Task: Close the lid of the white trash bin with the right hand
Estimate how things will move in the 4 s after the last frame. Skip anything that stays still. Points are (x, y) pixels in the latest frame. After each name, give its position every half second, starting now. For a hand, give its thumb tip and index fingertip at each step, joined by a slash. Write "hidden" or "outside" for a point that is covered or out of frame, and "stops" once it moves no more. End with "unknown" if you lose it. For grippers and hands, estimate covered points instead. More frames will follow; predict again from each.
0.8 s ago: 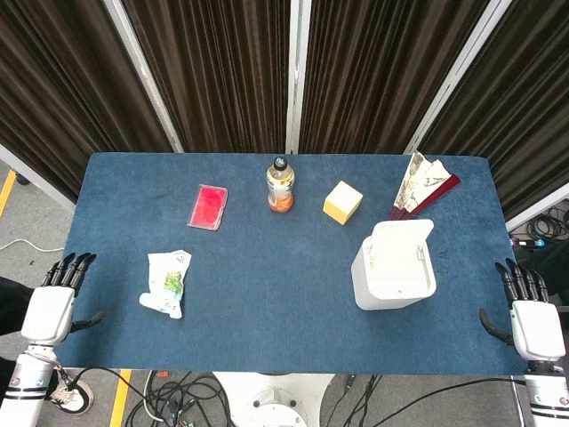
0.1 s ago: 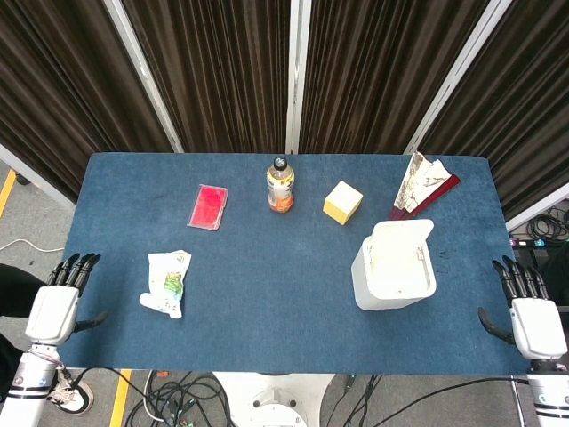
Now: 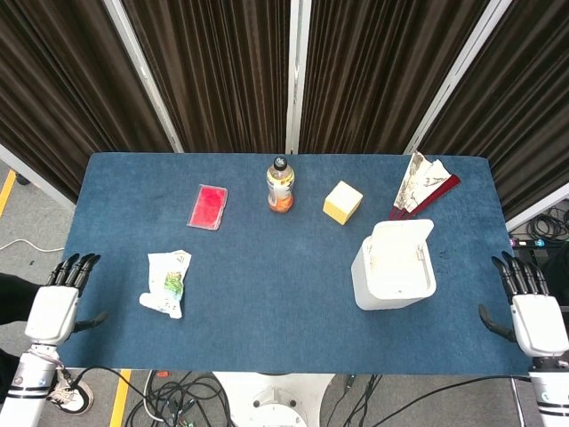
white trash bin lid: (401, 233) (401, 233) (401, 233) (401, 236) (401, 249) (399, 262) stops
right robot hand: (481, 305)/(493, 258) (466, 246)/(453, 198) (408, 212)/(380, 171) (399, 218)/(371, 201) (394, 239)/(369, 236) (399, 266)/(376, 266) (401, 273)/(383, 278) (404, 271)/(384, 275) (446, 267)/(419, 257)

